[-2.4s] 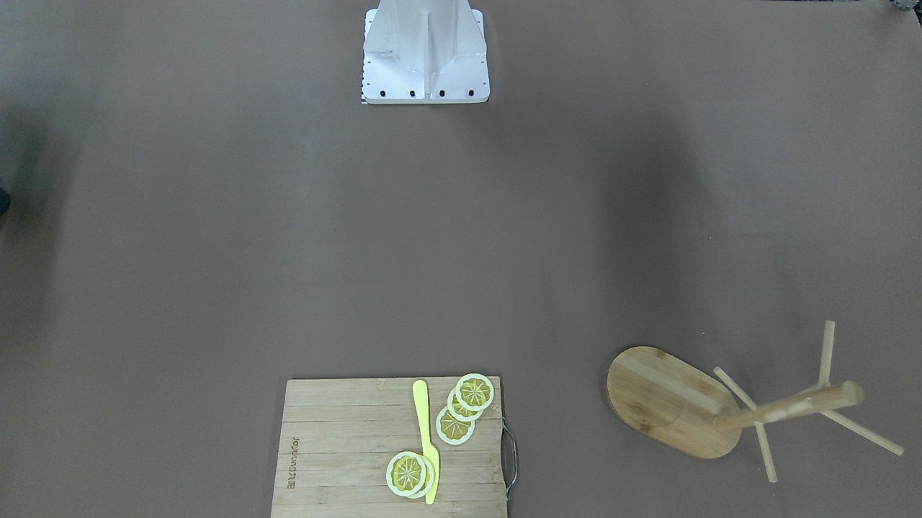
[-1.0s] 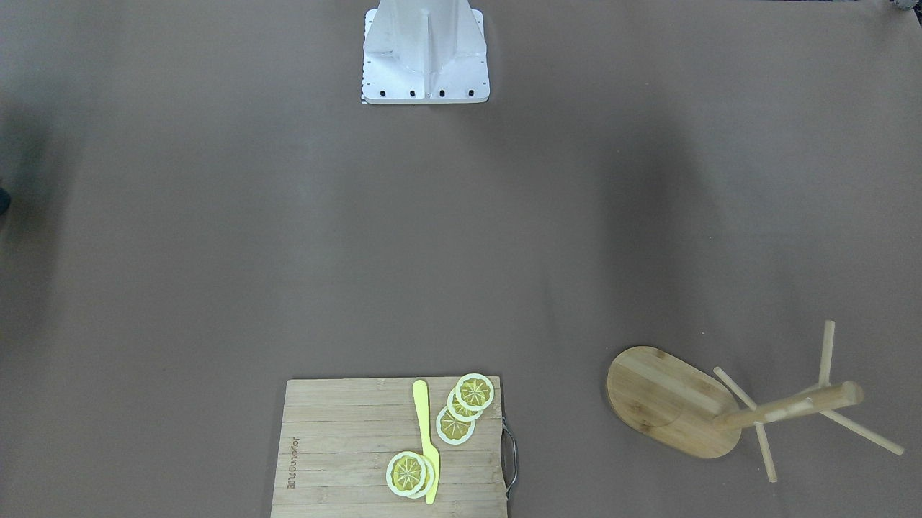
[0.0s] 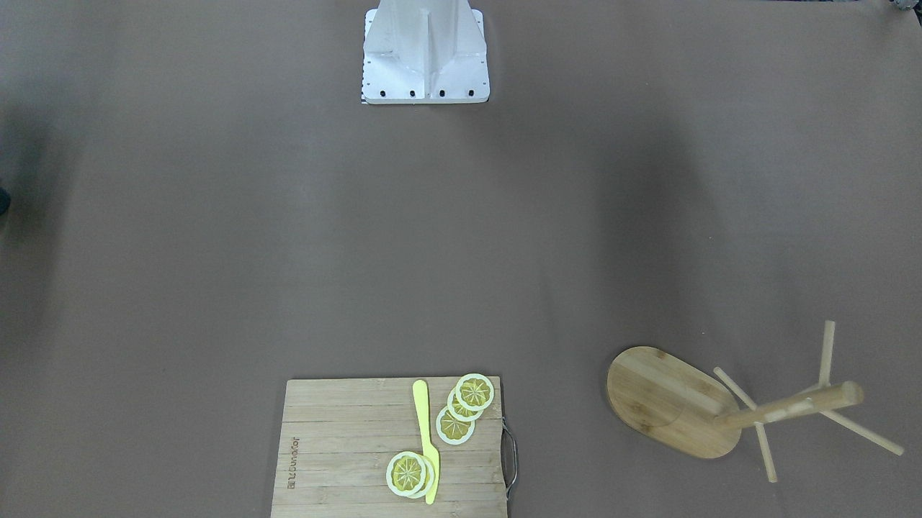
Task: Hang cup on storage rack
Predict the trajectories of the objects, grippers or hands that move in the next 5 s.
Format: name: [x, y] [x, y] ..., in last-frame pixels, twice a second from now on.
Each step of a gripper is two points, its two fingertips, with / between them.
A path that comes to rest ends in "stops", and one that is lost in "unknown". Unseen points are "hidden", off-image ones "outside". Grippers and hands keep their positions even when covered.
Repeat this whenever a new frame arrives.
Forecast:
blue mug: [1, 201] [1, 201] [1, 201] [1, 201] [1, 201] [2, 201] [4, 201] [12, 203] [82, 223] [153, 244] [230, 248]
robot's right gripper: outside outside outside outside outside outside outside outside outside [47, 247]/[44, 247] [254, 241]/[251, 241]

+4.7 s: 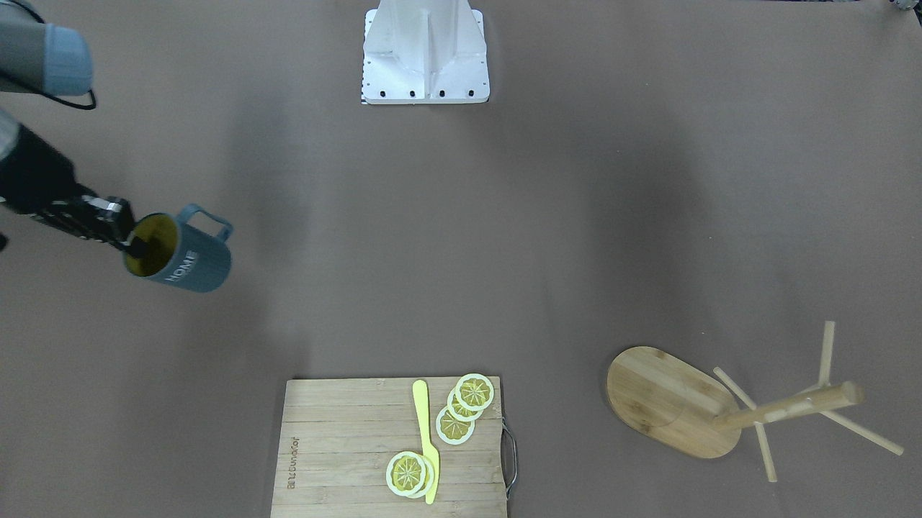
blue mug: [182, 252] [263, 245] [344, 239] [426, 232] [428, 238] stops
robot's left gripper: outside outside outside outside outside outside outside [856, 185]/[798, 176] [660, 183]/[602, 163] [540, 245]/[493, 214] [510, 230]/[470, 196]
robot's right gripper: [143, 252]/[140, 252] [306, 231]/[303, 231] [368, 219]/[365, 219] [402, 227]/[399, 227] [402, 236]/[400, 236] [415, 237]/[398, 235] [435, 232]/[384, 226] [358, 258]/[303, 247] [228, 283]/[169, 274] [167, 299]/[107, 288] [158, 303]/[97, 292]

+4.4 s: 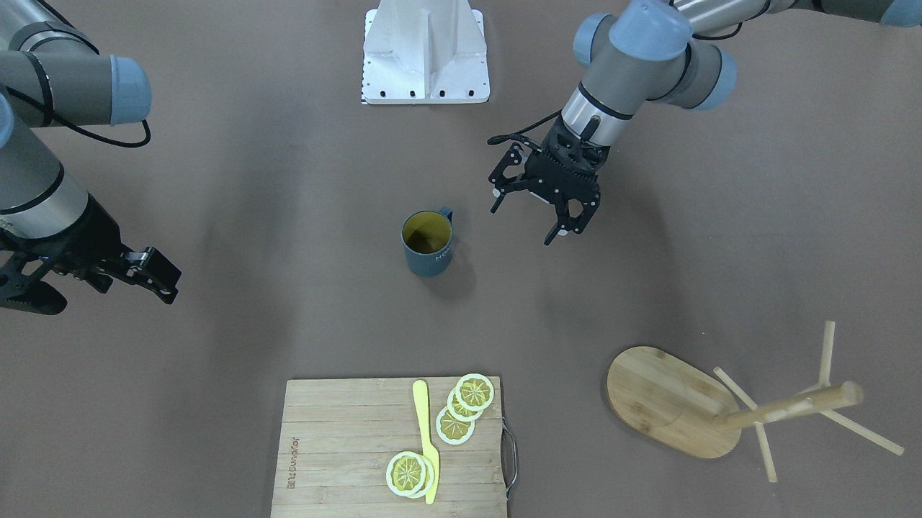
blue mug: [428, 243] [428, 243] [428, 243] [428, 243] [428, 243] [431, 246] [443, 257] [454, 268] [479, 286] [547, 323] [615, 361]
robot's left gripper: [544, 241]/[495, 211] [516, 235]/[475, 201] [482, 208]/[443, 177] [461, 202]/[424, 172] [457, 214]/[420, 185] [463, 225]/[428, 199] [449, 220]/[438, 211] [440, 221]/[430, 213] [494, 252]/[482, 244] [562, 289]/[550, 285] [607, 320]/[601, 317]
robot's right gripper: [171, 297]/[111, 287] [158, 303]/[98, 291] [155, 306]/[95, 294] [153, 309]/[94, 296] [155, 310]/[95, 297] [159, 310]/[100, 297] [162, 309]/[103, 296] [164, 308]/[105, 296] [167, 306]/[108, 294] [172, 305]/[113, 293] [176, 304]/[116, 293]

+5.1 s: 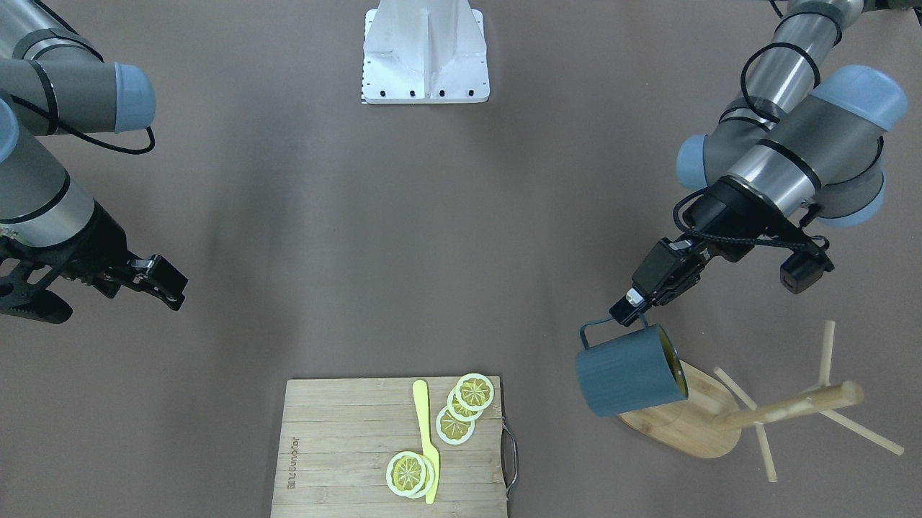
blue mug: [631, 370] [663, 381] [695, 392] [714, 411] [722, 429] [734, 434] [745, 438] [748, 431] [751, 422] [753, 413] [755, 409]
robot's left gripper: [617, 321]/[612, 319] [644, 322]/[644, 321] [675, 334]/[680, 334] [692, 362]/[699, 363] [692, 383]/[700, 385] [700, 389]/[709, 392] [719, 391]/[730, 395] [730, 385]/[742, 390] [735, 376]/[748, 381] [737, 368]/[751, 373] [744, 362]/[760, 367]
robot's right gripper: [177, 304]/[118, 292] [184, 303]/[124, 291] [187, 301]/[128, 289] [189, 300]/[129, 288] [188, 300]/[129, 288] [188, 298]/[129, 287] [190, 296]/[131, 285] [198, 295]/[140, 283] stops

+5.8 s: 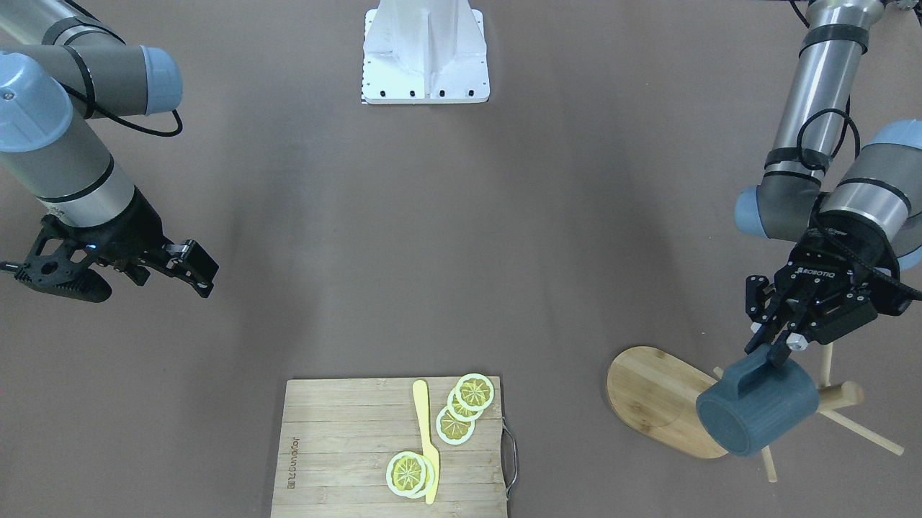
blue mug: [758, 403] [742, 389] [752, 391] [761, 395] [768, 401] [764, 406] [755, 410] stops
robot's left gripper: [748, 359]/[765, 365] [737, 347]/[752, 352] [737, 343]/[752, 349] [762, 354]/[778, 360] [764, 357]/[781, 364] [762, 359]/[787, 368] [755, 356]/[800, 372] [753, 332]/[834, 357] [865, 283]/outside outside outside
robot's right gripper: [206, 292]/[147, 281] [206, 292]/[147, 281] [206, 292]/[147, 281] [207, 292]/[148, 281] [207, 292]/[149, 281] [207, 292]/[149, 281] [207, 292]/[149, 280] [207, 291]/[148, 280] [209, 289]/[151, 278] [219, 286]/[161, 275] [223, 285]/[165, 275]

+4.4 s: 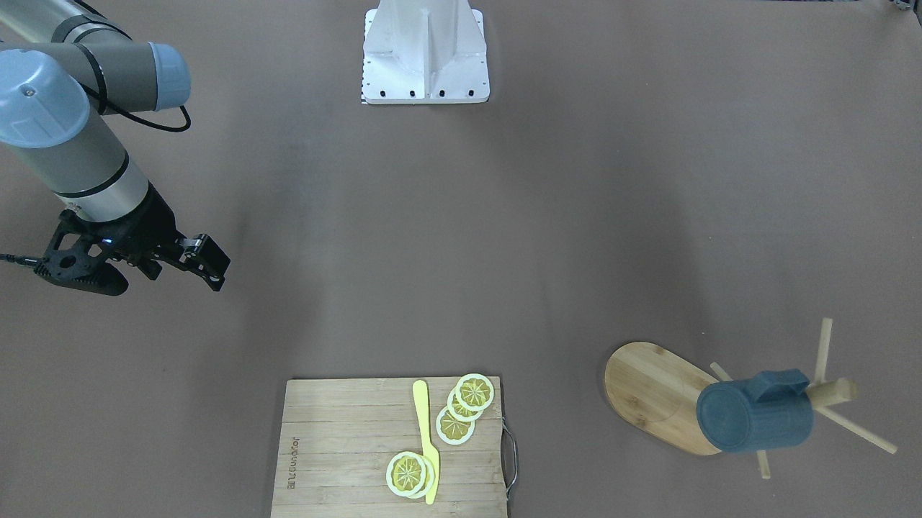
robot's right gripper: [217, 286]/[160, 275] [223, 285]/[165, 275] [223, 284]/[165, 274] [212, 287]/[155, 276] [94, 294]/[30, 284] outside outside outside stops

